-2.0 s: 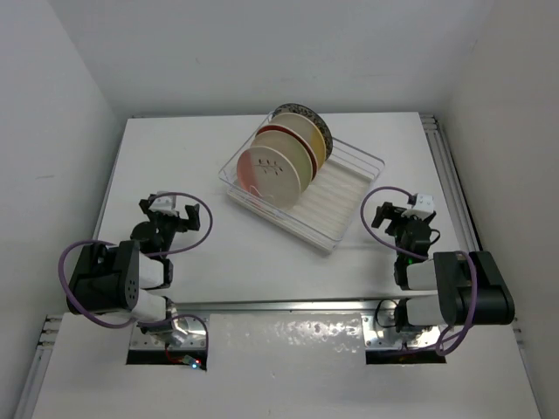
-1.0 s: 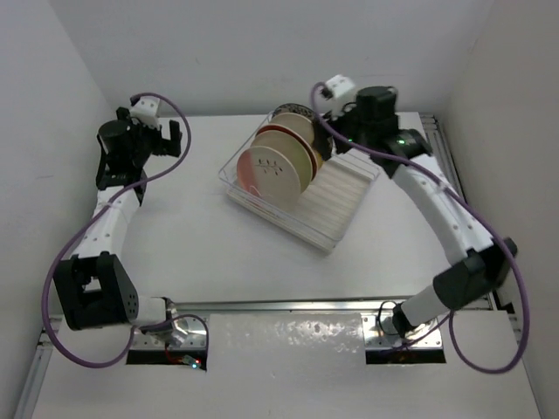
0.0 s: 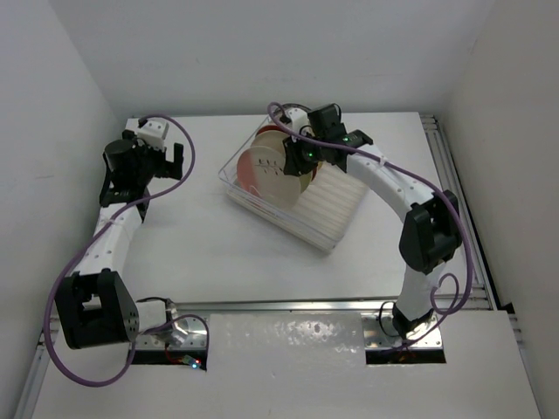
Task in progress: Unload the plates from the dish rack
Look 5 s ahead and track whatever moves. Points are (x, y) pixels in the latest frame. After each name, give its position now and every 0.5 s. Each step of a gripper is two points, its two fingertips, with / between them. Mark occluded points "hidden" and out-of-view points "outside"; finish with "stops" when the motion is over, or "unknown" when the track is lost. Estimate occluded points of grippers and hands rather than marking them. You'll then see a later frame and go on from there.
pink and cream plate: (269, 176) (267, 169) (271, 123) (367, 70) (389, 110) (387, 140) (385, 148) stops
robot's left gripper: (151, 147)/(183, 157) (150, 150)/(182, 159) (150, 150)/(182, 160) (151, 159)/(183, 168) (149, 163)/(181, 172) (147, 167)/(179, 176) (145, 167)/(178, 175) (143, 167)/(176, 174) (144, 163)/(177, 171) (148, 161)/(181, 170) (149, 162)/(181, 170)
robot's right gripper: (285, 172)/(288, 170) (283, 164)/(285, 162) (294, 108)/(297, 108) (396, 61)/(397, 64) (411, 128)/(412, 131) (402, 148)/(402, 151) (399, 160)/(400, 170) (405, 157)/(414, 175) (362, 118)/(375, 118) (315, 189)/(325, 186) (306, 178)/(316, 177)

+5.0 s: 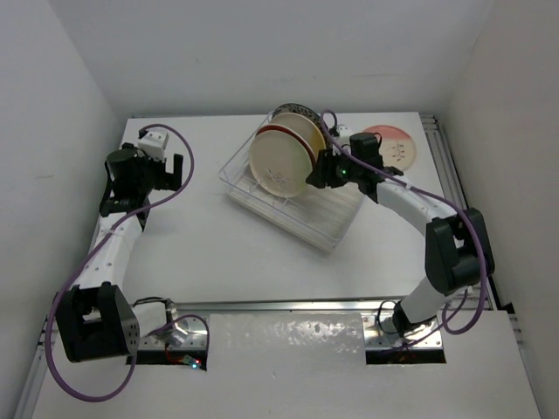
green and cream plate: (280, 163) (279, 162) (279, 163) (280, 163) (280, 163) (279, 162) (281, 163) (288, 164) (286, 138) (332, 94) (395, 95)
robot's right gripper: (307, 180)/(318, 178) (304, 172)/(311, 172) (301, 174)/(317, 171) (310, 184)/(321, 182) (304, 180)/(312, 179) (295, 183)/(303, 182) (297, 176)/(301, 176) (308, 180)/(312, 179) (307, 156)/(310, 155) (330, 99)/(332, 100) (405, 104)/(406, 107)

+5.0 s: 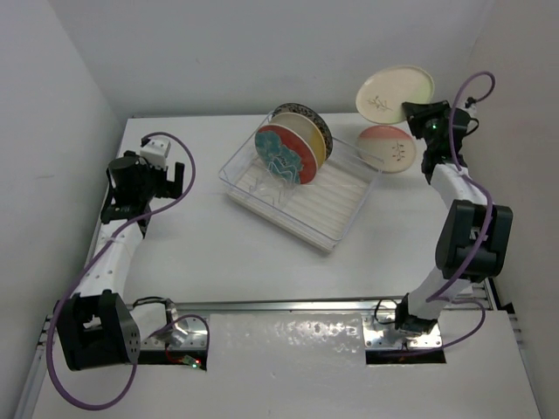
green and cream plate: (395, 94) (396, 127) (390, 139) (388, 144) stops
robot's left gripper: (150, 170)/(182, 178) (151, 174)/(183, 182) (148, 173)/(180, 181) (147, 173)/(180, 181) (147, 173)/(179, 181) (146, 173)/(179, 181) (144, 173)/(177, 181) (150, 166)/(183, 176) (157, 163)/(188, 175) (162, 157)/(192, 169) (163, 155)/(193, 166)
robot's right gripper: (405, 104)/(406, 107) (406, 134)/(407, 137) (397, 148)/(398, 151) (394, 154)/(397, 164) (397, 154)/(405, 167) (399, 159)/(406, 168) (399, 159)/(407, 169) (385, 123)/(404, 126) (301, 166)/(316, 156) (304, 157)/(308, 155) (305, 152)/(308, 150)

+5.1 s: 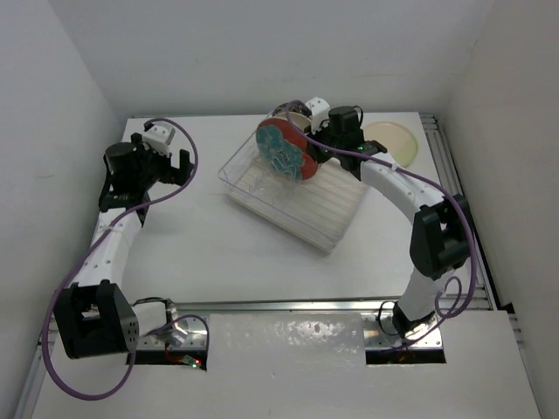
red plate with teal flower: (286, 149) (275, 119) (245, 120) (240, 122) (237, 120) (213, 105) (178, 99) (173, 129) (162, 133) (158, 137) (157, 139)
robot's left gripper: (163, 152)/(193, 164) (167, 146)/(196, 157) (191, 124)/(208, 118) (207, 120)/(214, 115) (215, 122)/(215, 121) (200, 110)/(200, 109) (155, 108)/(156, 107) (156, 138)/(157, 136) (147, 143)/(147, 142) (138, 154)/(144, 139) (125, 170)/(141, 149)
robot's right gripper: (306, 150)/(309, 148) (300, 117)/(302, 116) (268, 113)/(269, 113) (263, 115)/(264, 116) (261, 116)/(262, 117) (254, 104)/(266, 110) (270, 82)/(286, 84) (280, 89)/(298, 90) (282, 92)/(301, 93) (283, 93)/(303, 92) (307, 130)/(328, 124)

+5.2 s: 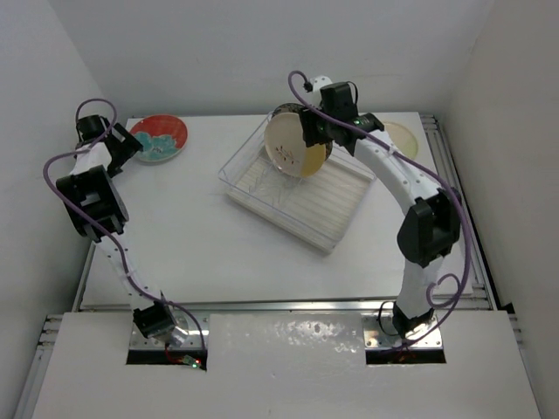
yellow and cream plate: (295, 145) (295, 143) (294, 140) (293, 132) (311, 96) (361, 78) (385, 100) (395, 128) (391, 138) (388, 142) (387, 144)
robot's left gripper: (123, 169)/(142, 149) (114, 148)/(139, 132) (118, 151)/(143, 135) (119, 151)/(144, 134) (120, 147)/(144, 131) (123, 147)/(146, 131) (123, 148)/(146, 131) (123, 153)/(148, 138) stops
robot's right gripper: (307, 137)/(322, 131) (308, 142)/(320, 137) (310, 139)/(312, 138) (311, 129)/(314, 127) (320, 102)/(324, 102) (390, 77)/(392, 80) (407, 111)/(407, 114) (410, 134)/(411, 137) (404, 147)/(405, 150) (398, 151)/(401, 164) (400, 148)/(410, 164)

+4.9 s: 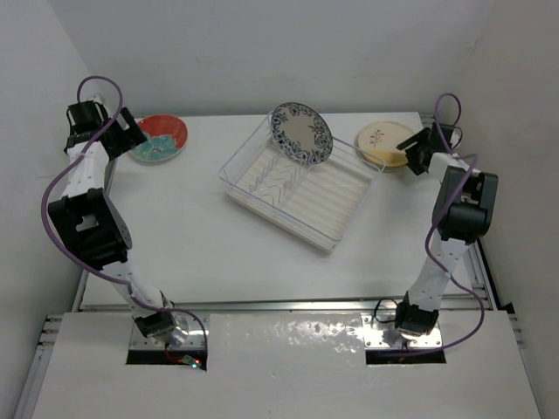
plate with dark floral rim: (301, 134) (301, 134) (301, 134) (301, 134) (301, 134) (300, 89) (267, 89) (228, 117) (227, 111) (225, 108) (218, 109)
robot's left gripper: (120, 153)/(146, 138) (117, 147)/(144, 134) (144, 142)/(173, 144) (153, 142)/(181, 146) (156, 141)/(183, 145) (161, 137)/(187, 142) (180, 115)/(202, 114) (185, 127)/(202, 120) (202, 127)/(208, 123) (206, 126)/(207, 125) (174, 123)/(175, 121)
robot's right gripper: (399, 148)/(408, 164) (397, 151)/(410, 163) (342, 113)/(364, 105) (311, 134)/(321, 128) (318, 130)/(320, 128) (324, 87)/(327, 86) (277, 96)/(279, 97) (247, 122)/(249, 123) (247, 123)/(248, 124) (248, 121)/(250, 122) (243, 117)/(253, 125)

